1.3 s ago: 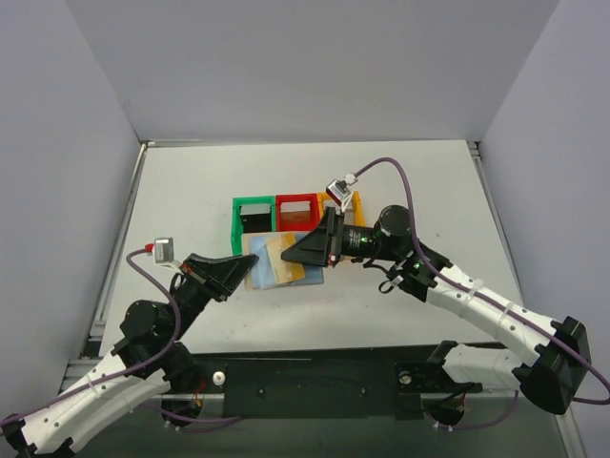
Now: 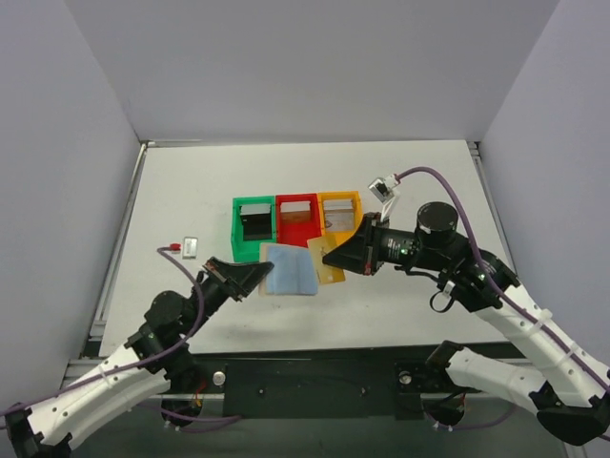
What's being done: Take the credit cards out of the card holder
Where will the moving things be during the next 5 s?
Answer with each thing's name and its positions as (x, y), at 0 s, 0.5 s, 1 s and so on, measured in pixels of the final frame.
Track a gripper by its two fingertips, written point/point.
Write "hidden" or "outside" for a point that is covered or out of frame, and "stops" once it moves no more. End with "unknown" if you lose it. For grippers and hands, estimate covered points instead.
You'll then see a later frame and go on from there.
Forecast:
tan card holder with blue sleeves: (289, 269) (287, 285) (286, 300) (285, 313) stops
gold credit card: (326, 260) (329, 263) (332, 266) (334, 271) (332, 282) (329, 293) (327, 303) (327, 304) (313, 288) (305, 277) (302, 274)
robot's left gripper: (271, 262)/(271, 262) (295, 284)/(295, 284) (272, 294)/(273, 294) (248, 295)/(264, 286) (283, 276)/(294, 282) (301, 283)/(304, 293) (309, 293)/(309, 293) (310, 297)/(310, 297) (295, 283)/(295, 283) (286, 274)/(286, 274) (283, 273)/(283, 273)
robot's right gripper: (323, 258)/(324, 257) (332, 266)/(334, 265) (333, 267)/(335, 266) (332, 268)/(334, 267) (323, 280)/(324, 278) (320, 298)/(321, 296) (321, 305)/(322, 302) (323, 308)/(324, 306) (317, 289)/(324, 279) (313, 269)/(316, 266) (308, 275)/(310, 272)

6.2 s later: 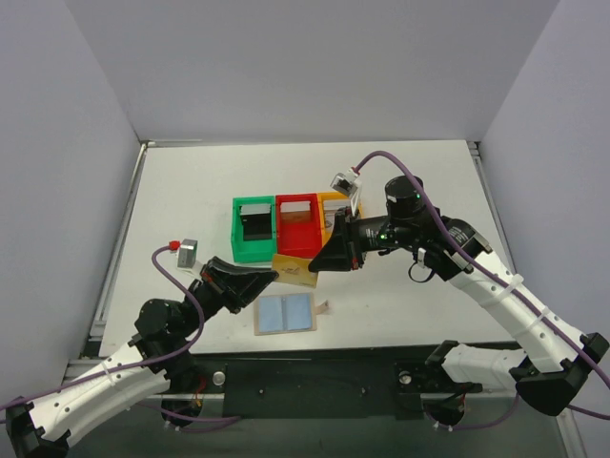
gold credit card: (295, 270) (296, 272) (298, 273) (305, 280) (313, 295) (314, 296) (299, 274) (289, 258) (301, 275) (311, 295) (311, 295)
robot's left gripper: (276, 269)/(276, 269) (277, 269)/(277, 270) (282, 270)/(282, 270) (286, 277)/(286, 277) (296, 290)/(296, 290) (297, 289)/(297, 289) (279, 268)/(279, 268) (270, 253)/(270, 253) (286, 277)/(286, 277) (294, 289)/(294, 289) (294, 289)/(294, 289)
robot's right gripper: (309, 267)/(310, 265) (310, 268)/(311, 266) (311, 270)/(312, 268) (314, 264)/(319, 256) (320, 288)/(324, 277) (319, 291)/(322, 281) (326, 242)/(338, 241) (322, 226)/(330, 236) (320, 245)/(329, 235) (319, 278)/(321, 272) (309, 292)/(311, 285)

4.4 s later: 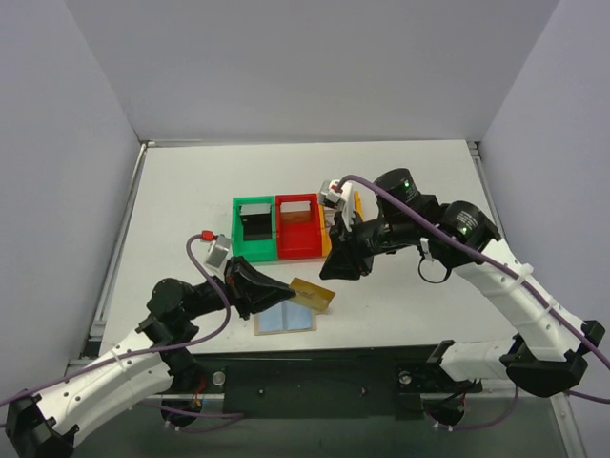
gold credit card: (311, 295) (311, 295) (310, 295) (310, 295) (309, 296) (309, 296) (309, 290) (307, 245) (304, 218) (300, 214) (299, 214)
robot's left gripper: (294, 289)/(294, 289) (294, 289)/(294, 289) (293, 289)/(293, 289) (293, 290)/(293, 290) (294, 291)/(294, 291) (293, 291)/(293, 291) (287, 278)/(290, 298) (226, 268)/(237, 281) (225, 277)/(239, 284) stops
robot's right gripper: (320, 276)/(322, 270) (309, 292)/(311, 285) (310, 291)/(311, 286) (310, 291)/(311, 285) (309, 289)/(310, 283) (309, 290)/(310, 286) (311, 284)/(311, 282) (306, 234)/(307, 231) (302, 214)/(303, 211) (298, 212)/(299, 209) (296, 220)/(296, 217)

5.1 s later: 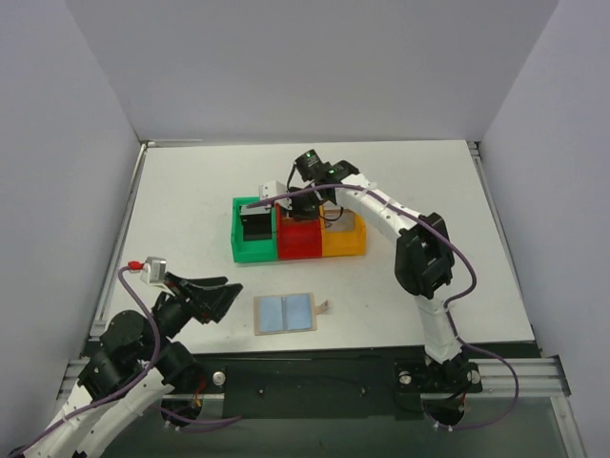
gold credit card: (299, 214) hidden hidden hidden hidden hidden hidden hidden (295, 201) stops
green bin: (254, 229) (254, 229) (254, 229) (254, 228) (254, 224) (254, 221) (255, 216) stops
red bin: (298, 226) (298, 226) (298, 226) (298, 225) (298, 222) (298, 219) (298, 213) stops
orange bin: (342, 224) (342, 224) (342, 224) (342, 223) (342, 220) (341, 216) (340, 210) stops
robot's left gripper: (224, 278)/(240, 284) (227, 277)/(244, 282) (227, 277)/(245, 282) (228, 277)/(246, 282) (230, 276)/(247, 281) (230, 276)/(248, 281) (231, 277)/(249, 282) (233, 275)/(250, 280) (234, 275)/(251, 280) (234, 267)/(258, 266) (223, 254)/(251, 242)
robot's right gripper: (297, 221)/(296, 218) (298, 225)/(297, 223) (294, 219)/(294, 217) (294, 221)/(293, 218) (294, 219)/(293, 213) (294, 212)/(294, 206) (295, 207)/(296, 200) (297, 194)/(298, 188) (299, 183)/(304, 170) (327, 155)/(361, 145) (364, 223)/(397, 221)

